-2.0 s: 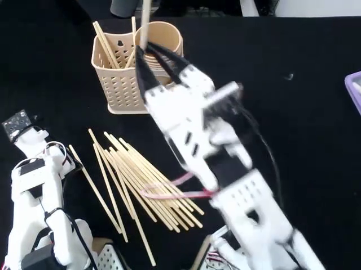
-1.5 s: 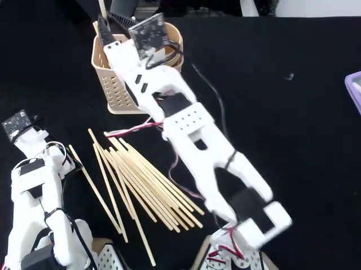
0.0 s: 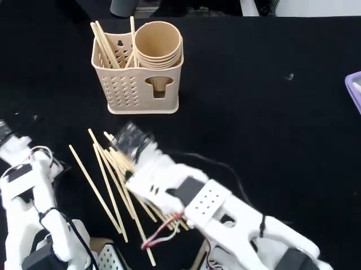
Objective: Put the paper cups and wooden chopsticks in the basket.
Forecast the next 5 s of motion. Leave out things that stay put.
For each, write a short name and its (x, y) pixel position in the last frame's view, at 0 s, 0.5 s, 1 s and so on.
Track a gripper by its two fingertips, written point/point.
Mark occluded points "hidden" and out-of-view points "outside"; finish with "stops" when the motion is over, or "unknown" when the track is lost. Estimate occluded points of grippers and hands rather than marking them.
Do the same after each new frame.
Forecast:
wooden chopstick: (111, 193) (110, 193) (107, 195) (107, 195) (103, 197) stops
wooden chopstick: (112, 174) (111, 174) (105, 178) (105, 178) (99, 181) (95, 182) stops
wooden chopstick: (134, 214) (134, 214) (133, 218) (131, 220) (131, 214) (129, 177) (131, 138) (121, 91) (86, 19) hidden (109, 35)
wooden chopstick: (127, 183) (127, 183) (124, 190) (124, 192) (122, 194) (122, 169) (128, 133) (119, 88) (88, 19) hidden (111, 43)
right gripper: (127, 174)/(141, 166) (117, 194)/(132, 184) (122, 190)/(135, 181) (117, 198)/(129, 190) (117, 199)/(125, 193) (123, 175)/(129, 170) (132, 146)/(138, 140) (123, 101)/(130, 95) (83, 23)/(93, 18) (84, 2)/(94, 0) (89, 10)/(104, 3)

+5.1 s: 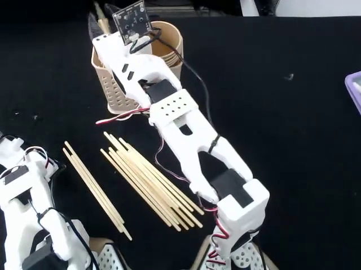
wooden chopstick: (109, 35) (117, 41) (124, 47) (130, 52) stops
wooden chopstick: (111, 43) (112, 47) (114, 51) (116, 54) stops
wooden chopstick: (155, 174) (155, 174) (155, 174) (155, 174) (155, 174) (155, 174) (150, 173) (147, 145) (97, 41) (82, 20) (111, 54)
wooden chopstick: (165, 179) (165, 179) (165, 179) (165, 179) (164, 179) (164, 179) (161, 180) (159, 152) (110, 55) (87, 27) (110, 58)
right gripper: (90, 12)/(105, 4) (113, 73)/(128, 64) (135, 134)/(150, 124) (154, 183)/(168, 171) (156, 182)/(170, 171) (157, 182)/(171, 170) (156, 182)/(162, 175) (152, 154)/(158, 148) (103, 61)/(113, 54) (72, 17)/(82, 9) (92, 46)/(104, 35)

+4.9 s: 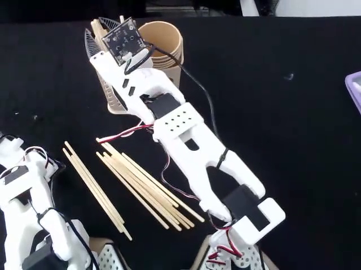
wooden chopstick: (130, 52) (124, 53) (121, 53) stops
wooden chopstick: (140, 173) (140, 173) (140, 173) (139, 173) (151, 153) (139, 136) (95, 52) (94, 24) (94, 12) (101, 15) (105, 26)
wooden chopstick: (134, 172) (134, 172) (134, 172) (133, 171) (141, 163) stops
right gripper: (86, 29)/(99, 17) (113, 115)/(126, 103) (135, 177)/(147, 165) (142, 190)/(153, 179) (160, 165)/(164, 160) (150, 150)/(155, 146) (96, 64)/(105, 56) (89, 26)/(98, 20) (85, 5)/(94, 2) (90, 3)/(98, 0) (97, 18)/(105, 15)

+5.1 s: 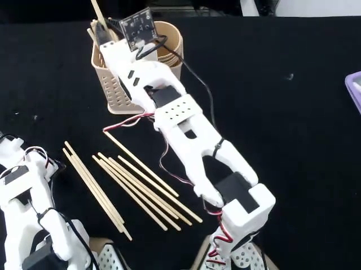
wooden chopstick: (106, 28) (116, 54) stops
wooden chopstick: (141, 163) (141, 163) (141, 163) (141, 163) (141, 163) (142, 163) (142, 163) (141, 165) (136, 172) (141, 164) (122, 90)
wooden chopstick: (160, 189) (160, 189) (160, 189) (160, 189) hidden hidden hidden hidden (156, 186) (162, 177) (141, 113)
right gripper: (98, 22)/(107, 19) (100, 28)/(112, 20) (120, 72)/(133, 64) (130, 158)/(142, 149) (137, 178)/(149, 168) (143, 180)/(155, 170) (144, 182)/(157, 170) (145, 182)/(156, 171) (144, 181)/(151, 174) (151, 173)/(155, 168) (133, 112)/(141, 104)

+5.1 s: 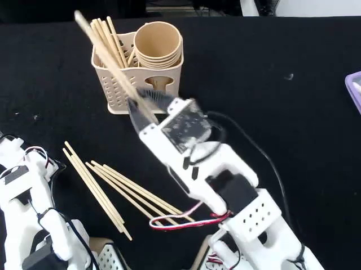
wooden chopstick: (117, 72) (94, 21) (100, 20) (110, 47) (113, 55) stops
wooden chopstick: (135, 98) (105, 38) (109, 34) (109, 57) (108, 66) stops
left gripper: (50, 178)/(61, 169) (50, 178)/(61, 169) (50, 178)/(61, 169) (50, 178)/(61, 169) (50, 178)/(61, 169) (48, 178)/(59, 169) (44, 180)/(54, 171) stops
right gripper: (127, 98)/(137, 89) (89, 28)/(101, 19) (93, 18)/(102, 11) (98, 27)/(108, 19) (104, 88)/(116, 78) (110, 158)/(122, 148) (108, 207)/(118, 197) (107, 213)/(117, 203) (106, 216)/(116, 206) (103, 218)/(114, 208) (109, 209)/(115, 203)

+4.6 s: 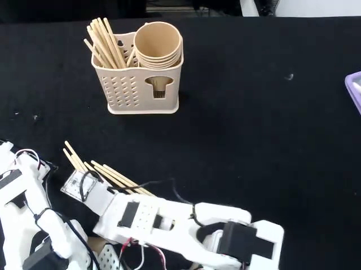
wooden chopstick: (92, 191) (91, 190) (103, 184) (115, 179) (124, 175) (124, 175) (124, 174) (125, 173) stops
wooden chopstick: (101, 198) (100, 197) (112, 192) (125, 187) (134, 183) (134, 183) (134, 182) (134, 180) stops
wooden chopstick: (95, 182) (102, 179) (110, 174) (118, 169) (124, 165) stops
wooden chopstick: (126, 197) hidden hidden hidden (124, 198) (124, 198) (129, 187) (134, 185) (139, 186) stops
wooden chopstick: (138, 197) hidden hidden hidden (138, 197) (138, 197) (140, 191) (145, 190) (151, 191) stops
wooden chopstick: (149, 194) (149, 194) (149, 194) (149, 194) (149, 194) hidden hidden hidden (149, 186) stops
right gripper: (103, 218)/(114, 209) (111, 207)/(116, 201) (121, 202)/(128, 192) (132, 197)/(141, 183) (139, 193)/(151, 176) (132, 207)/(143, 190) (134, 195)/(145, 180) (140, 191)/(150, 177) (146, 190)/(156, 177) stops

